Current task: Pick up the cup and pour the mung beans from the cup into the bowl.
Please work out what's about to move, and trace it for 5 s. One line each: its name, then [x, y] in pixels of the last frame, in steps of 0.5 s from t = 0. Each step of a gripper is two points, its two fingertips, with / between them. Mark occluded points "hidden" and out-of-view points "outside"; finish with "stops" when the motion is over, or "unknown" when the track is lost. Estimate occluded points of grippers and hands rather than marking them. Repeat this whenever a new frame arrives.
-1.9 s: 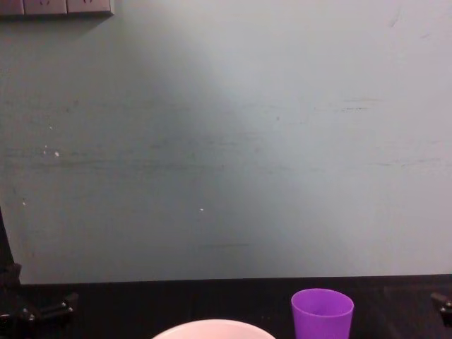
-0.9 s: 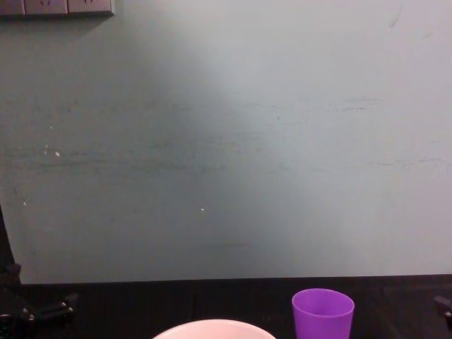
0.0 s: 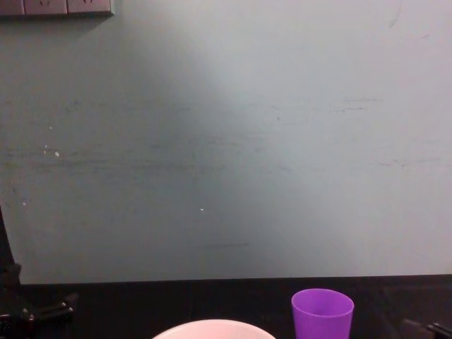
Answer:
purple plastic cup: [322, 327] [322, 327] [321, 327] [320, 326] [319, 326] [318, 326] [327, 290] [342, 235] [351, 192] stops
right gripper: [404, 327]/[451, 302] [334, 336]/[380, 311] [297, 335]/[342, 308] [288, 329]/[333, 302] [288, 326]/[330, 301] [290, 324]/[328, 303] [300, 281]/[335, 265] [314, 218]/[347, 207] [321, 173]/[355, 165] stops

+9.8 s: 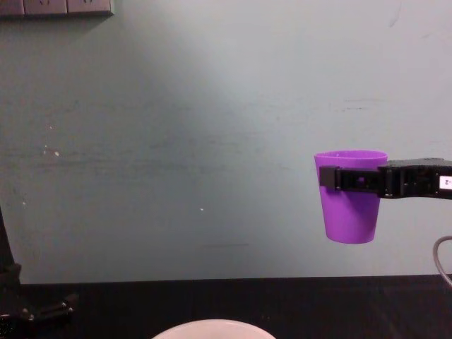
purple plastic cup: [351, 196] [351, 196] [351, 196] [351, 196] [351, 196] [351, 196] [351, 196] [346, 199] [321, 226] [299, 249] [287, 259]
right gripper: [321, 177]/[355, 169] [321, 177]/[355, 169] [321, 177]/[355, 169] [321, 177]/[355, 169] [321, 177]/[355, 169] [321, 177]/[355, 169] [321, 177]/[355, 169] [317, 180]/[349, 172] [291, 215]/[324, 197] [270, 255]/[300, 218] [262, 285]/[285, 227]

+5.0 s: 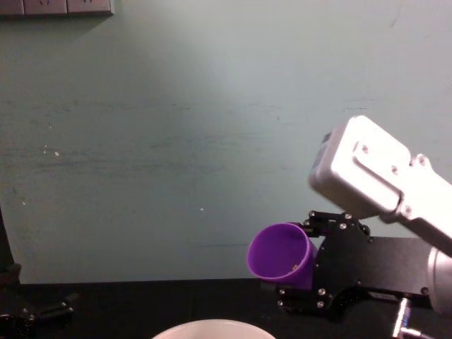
purple plastic cup: [287, 259] [264, 253] [263, 272] [265, 281] [265, 280] [263, 276] [262, 272] [260, 268] [281, 250] [324, 262] [339, 298]
mung beans: [300, 273] hidden [272, 280] [265, 295] [259, 303] hidden hidden hidden hidden hidden hidden
right gripper: [262, 285]/[285, 227] [245, 282]/[257, 220] [251, 300]/[249, 239] [257, 313]/[245, 251] [259, 315]/[240, 256] [259, 313]/[236, 256] [258, 311]/[232, 256] [258, 307]/[229, 258] [271, 280]/[261, 223] [299, 271]/[326, 231] [311, 293]/[346, 271]

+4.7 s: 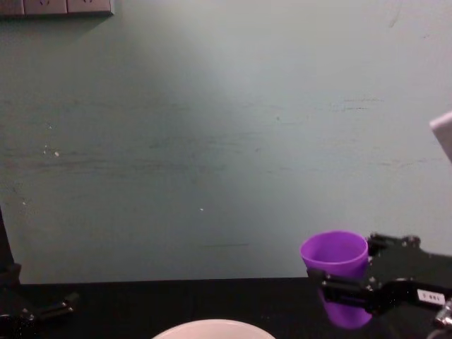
purple plastic cup: [339, 278] [338, 311] [334, 325] [333, 331] [333, 331] [334, 334] [340, 338] stops
right gripper: [309, 275]/[344, 247] [312, 305]/[347, 286] [308, 320]/[345, 302] [307, 326]/[343, 307] [305, 327]/[344, 306] [303, 328]/[347, 305] [303, 321]/[348, 298] [314, 285]/[362, 266] [357, 235]/[412, 223] [400, 221]/[446, 214] [408, 221]/[451, 215]

